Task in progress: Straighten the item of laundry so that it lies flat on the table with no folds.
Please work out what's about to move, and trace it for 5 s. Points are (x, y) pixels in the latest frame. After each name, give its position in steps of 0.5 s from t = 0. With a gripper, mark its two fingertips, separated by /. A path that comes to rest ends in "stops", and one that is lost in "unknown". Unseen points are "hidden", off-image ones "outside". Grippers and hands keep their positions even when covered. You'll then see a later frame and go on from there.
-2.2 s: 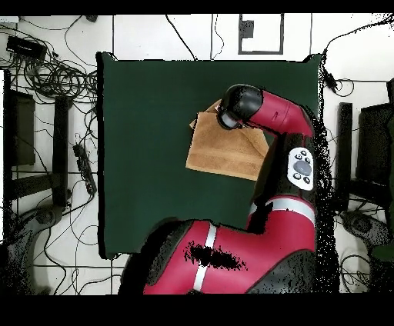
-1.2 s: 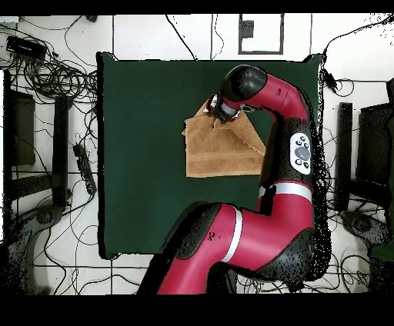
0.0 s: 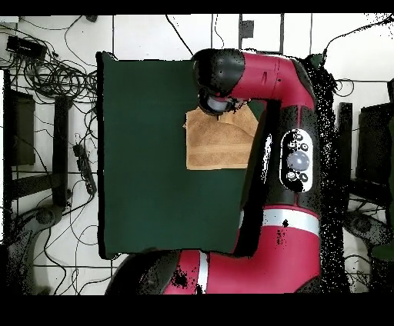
tan towel: (225, 136) (225, 136) (225, 136) (225, 136) (225, 136) (225, 136) (225, 136) (226, 136) (232, 132) (246, 125) (254, 124)
gripper: (218, 101)/(231, 105) (226, 94)/(240, 98) (230, 91)/(243, 95) (225, 99)/(237, 103) (218, 106)/(230, 110) (211, 98)/(224, 102) (203, 104)/(215, 107) (209, 117)/(220, 120) (220, 110)/(231, 112) (248, 96)/(259, 100) (258, 99)/(269, 104)

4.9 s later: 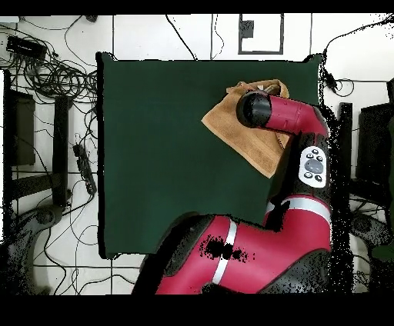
gripper: (258, 94)/(269, 99) (257, 127)/(269, 132) (261, 121)/(274, 126) (261, 102)/(274, 107) (251, 99)/(263, 106) (240, 108)/(251, 114) (232, 119)/(243, 125) (230, 127)/(240, 131) (233, 116)/(244, 120) (231, 90)/(242, 95) (219, 80)/(230, 87)

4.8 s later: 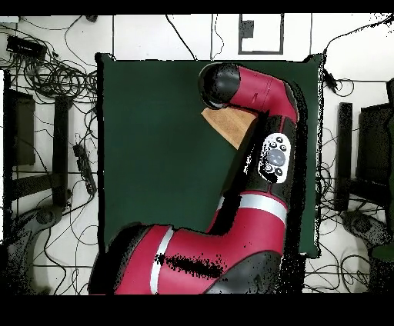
gripper: (226, 84)/(237, 91) (218, 81)/(229, 88) (215, 112)/(226, 118) (224, 108)/(235, 114) (233, 88)/(243, 95) (233, 115)/(241, 122) (235, 120)/(244, 128) (241, 111)/(250, 119) (246, 111)/(255, 120) (245, 119)/(254, 127) (242, 128)/(251, 137)

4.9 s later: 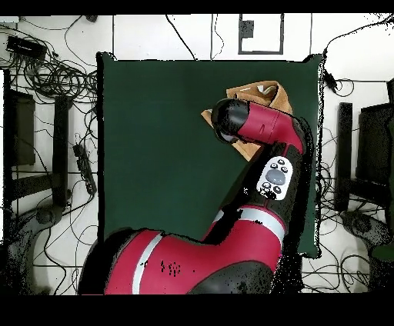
gripper: (243, 127)/(251, 135) (241, 132)/(250, 141) (243, 130)/(251, 138) (245, 128)/(253, 136) (244, 128)/(252, 137) (244, 129)/(251, 137) (241, 129)/(248, 138) (240, 130)/(246, 140) stops

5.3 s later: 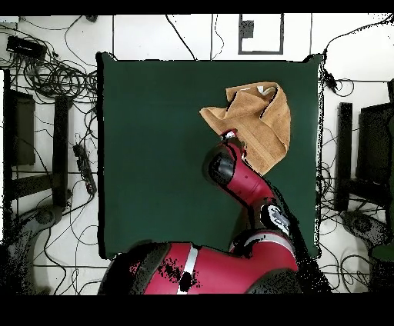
tan towel: (252, 124) (249, 126) (225, 130) (217, 130) (217, 130) (210, 133) stops
gripper: (238, 130)/(243, 140) (234, 130)/(239, 140) (201, 132)/(206, 142) (190, 136)/(194, 147) (190, 136)/(194, 147) (183, 142)/(187, 152) (142, 171)/(144, 182) (141, 174)/(142, 185) (188, 161)/(188, 174) (228, 135)/(229, 148) (254, 108)/(256, 121)

